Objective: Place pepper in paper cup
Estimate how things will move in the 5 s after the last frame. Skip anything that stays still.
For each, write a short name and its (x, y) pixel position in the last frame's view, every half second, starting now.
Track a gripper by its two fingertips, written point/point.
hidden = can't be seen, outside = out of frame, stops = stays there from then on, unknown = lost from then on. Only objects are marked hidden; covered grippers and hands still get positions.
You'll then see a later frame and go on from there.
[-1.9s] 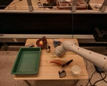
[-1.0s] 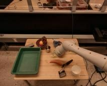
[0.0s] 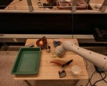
red chili pepper: (58, 62) (58, 62) (58, 62) (58, 62) (58, 62) (57, 64) (57, 64) (57, 58) (60, 51) (63, 50) (68, 52)
robot's right gripper: (52, 53)/(52, 58) (53, 53)/(52, 60) (53, 54)/(53, 64) (53, 56)/(53, 66) (52, 58)/(52, 68) (52, 61)/(52, 66) (52, 62)/(52, 64) (52, 56)/(52, 59) (55, 49)/(55, 51) (59, 48)/(59, 50) (64, 48)/(64, 50)

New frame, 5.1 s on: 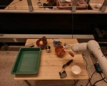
red chili pepper: (69, 52) (72, 54) (73, 55) (72, 56) (71, 57) (71, 57) (71, 57) (71, 58) (72, 59) (74, 62) (73, 63)
robot's right gripper: (65, 48)/(64, 51) (69, 50)/(68, 52) (68, 51)/(67, 54) (66, 54)/(66, 57) (66, 54)/(66, 57) (66, 54)/(65, 57) (66, 54)/(65, 57) (66, 54)/(65, 57) (67, 56)/(67, 59) (69, 59)/(69, 62) (69, 61)/(69, 63)

